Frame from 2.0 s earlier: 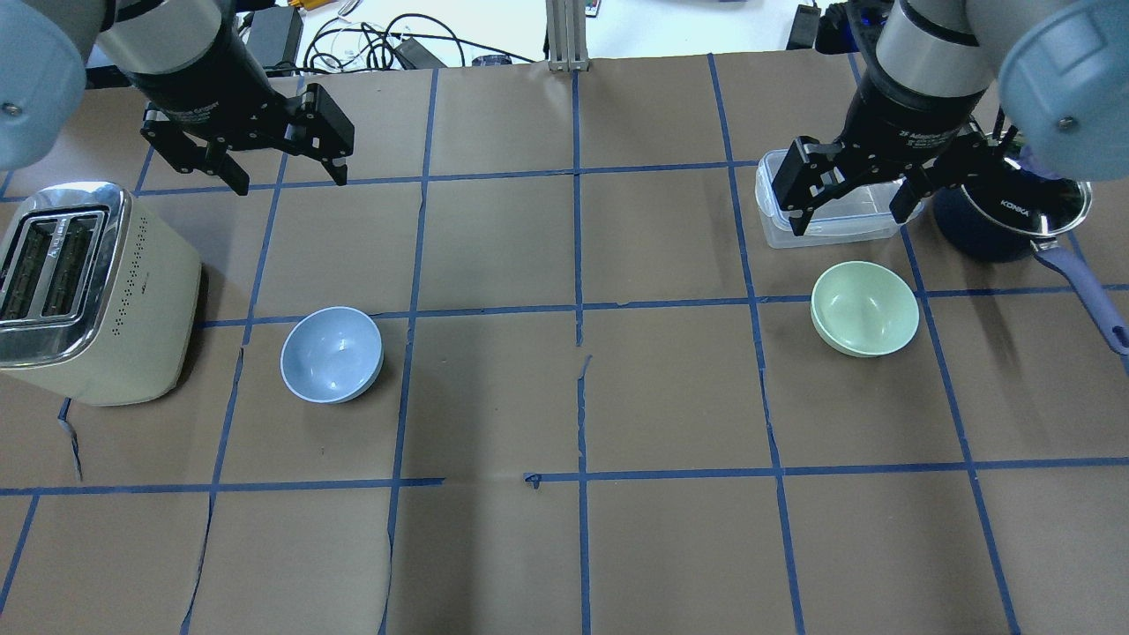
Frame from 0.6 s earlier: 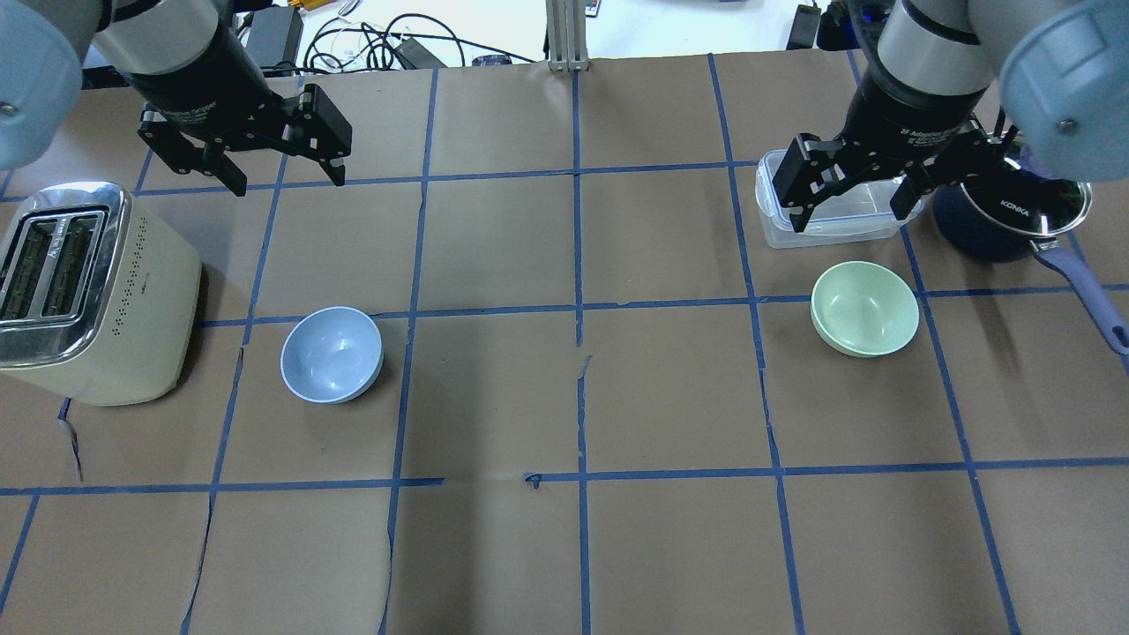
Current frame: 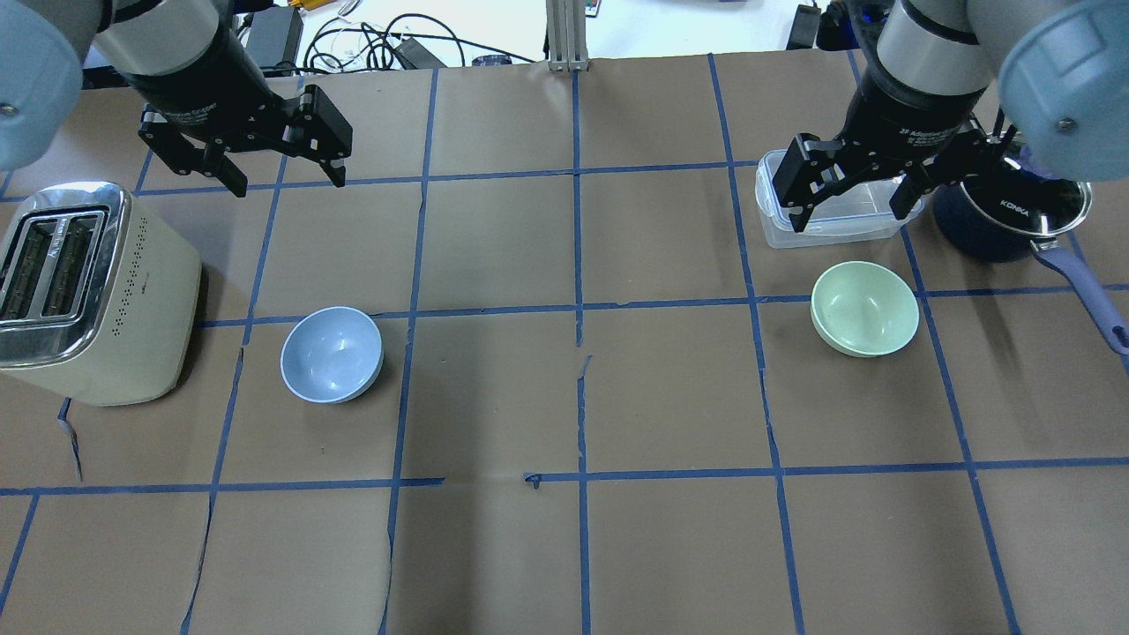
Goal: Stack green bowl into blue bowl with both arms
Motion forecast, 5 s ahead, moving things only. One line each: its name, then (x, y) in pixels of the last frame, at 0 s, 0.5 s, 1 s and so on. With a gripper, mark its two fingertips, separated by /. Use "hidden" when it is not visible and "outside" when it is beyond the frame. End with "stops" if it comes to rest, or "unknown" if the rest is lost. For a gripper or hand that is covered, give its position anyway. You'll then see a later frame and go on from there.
blue bowl: (332, 355) (332, 355) (332, 355) (332, 355) (332, 355) (337, 343) (383, 313) (457, 296) (518, 300) (578, 303) (582, 309)
green bowl: (864, 309) (864, 309) (864, 309) (864, 309) (864, 309) (864, 309) (864, 309) (867, 302) (871, 291) (875, 280) (853, 252)
robot's left gripper: (242, 193)/(335, 185) (239, 200)/(331, 195) (185, 255)/(266, 250) (224, 317)/(293, 311) (252, 361)/(312, 356) (282, 365)/(293, 365) (331, 325)/(334, 324) (447, 300)/(450, 299) (525, 315)/(528, 314) (540, 326)/(543, 325) (518, 317)/(557, 302)
robot's right gripper: (798, 224)/(890, 213) (797, 225)/(889, 214) (797, 225)/(889, 214) (802, 217)/(893, 207) (808, 229)/(888, 225) (801, 271)/(872, 268) (794, 296)/(861, 292) (789, 305)/(852, 302) (808, 304)/(827, 303) (819, 287)/(823, 286) (812, 257)/(815, 257)

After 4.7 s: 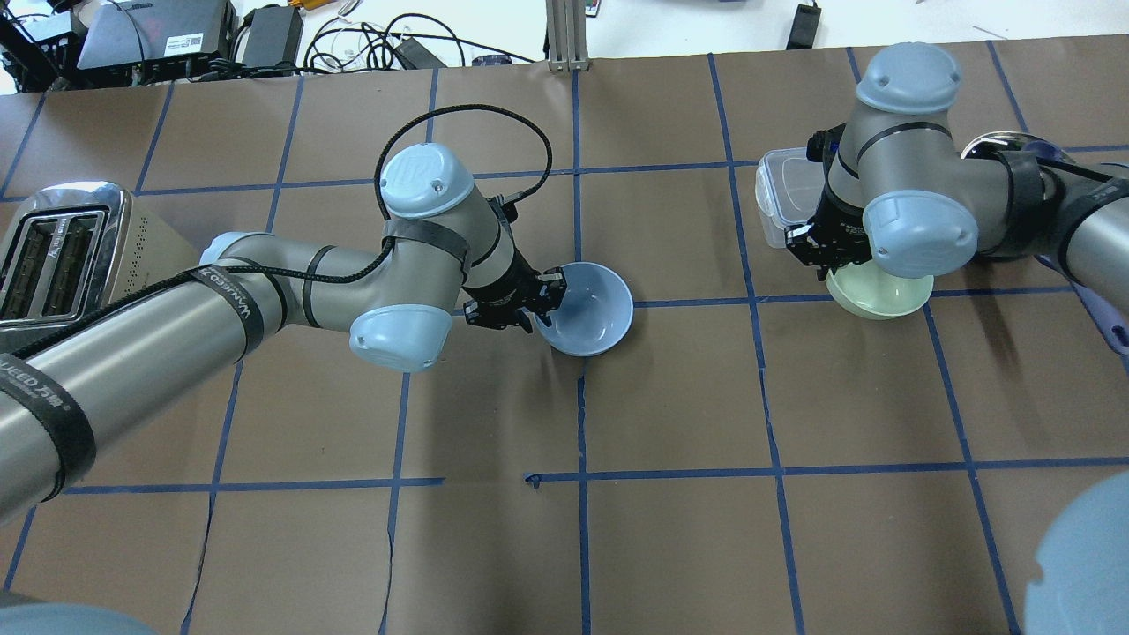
green bowl: (878, 270) (839, 242) (773, 227) (696, 238) (626, 257) (588, 281) (582, 296) stops
robot's left gripper: (538, 326)/(546, 323) (499, 299)/(552, 278) (382, 231)/(453, 224) (293, 178)/(377, 177) (288, 179)/(373, 176) (289, 185)/(374, 181) (286, 190)/(371, 186) (286, 195)/(371, 191) (286, 195)/(372, 191) (284, 196)/(370, 190) (276, 195)/(363, 190)
robot's right gripper: (821, 276)/(825, 275) (793, 245)/(797, 245) (720, 220)/(724, 220) (626, 225)/(630, 225) (562, 249)/(565, 249) (541, 270)/(544, 271) (537, 281)/(542, 282) (525, 254)/(574, 270) (616, 179)/(685, 195) (721, 150)/(804, 158) (779, 156)/(869, 155)

